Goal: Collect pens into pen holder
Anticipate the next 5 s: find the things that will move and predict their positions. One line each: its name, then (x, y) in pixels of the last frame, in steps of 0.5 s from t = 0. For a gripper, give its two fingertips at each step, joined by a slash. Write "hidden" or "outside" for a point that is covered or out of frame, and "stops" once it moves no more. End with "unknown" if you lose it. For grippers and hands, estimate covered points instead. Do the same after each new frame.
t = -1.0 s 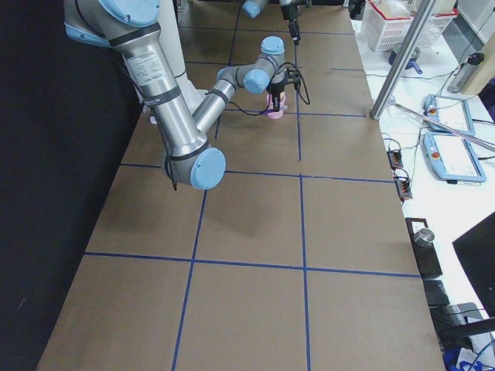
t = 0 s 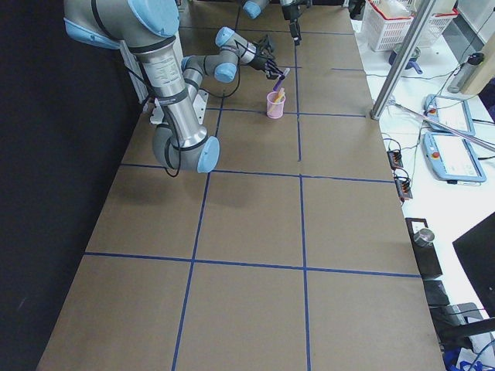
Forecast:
purple pen: (281, 80) (284, 84) (278, 89) (274, 94) (275, 100) hidden hidden hidden hidden (276, 104) (276, 104)
robot's left gripper: (299, 42)/(298, 47) (299, 42)/(298, 47) (299, 42)/(298, 47) (299, 42)/(298, 47) (299, 43)/(298, 47) (300, 42)/(298, 47) (302, 39)/(301, 44) (307, 30)/(305, 37) (310, 9)/(305, 18) outside outside
robot's right gripper: (284, 76)/(284, 79) (286, 80)/(287, 82) (280, 86)/(281, 88) (276, 88)/(276, 91) (273, 79)/(275, 91) (278, 65)/(280, 81) (293, 78)/(296, 93) (312, 103)/(316, 118) (318, 139)/(324, 155) (318, 185)/(325, 207) (302, 218)/(309, 245)

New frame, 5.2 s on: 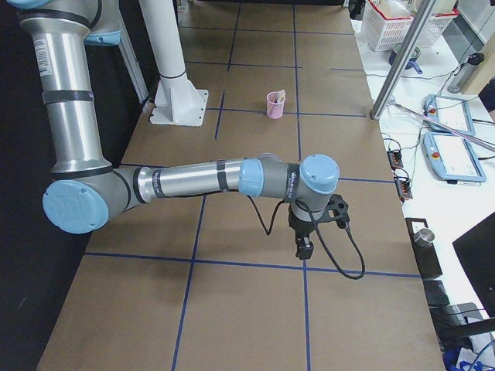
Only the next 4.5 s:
robot's right gripper: (292, 227)/(299, 255) (276, 239)/(282, 267) (267, 237)/(271, 266) (264, 237)/(267, 265) (261, 237)/(265, 264) (258, 237)/(262, 264) (258, 236)/(262, 263) (257, 237)/(261, 263) stops

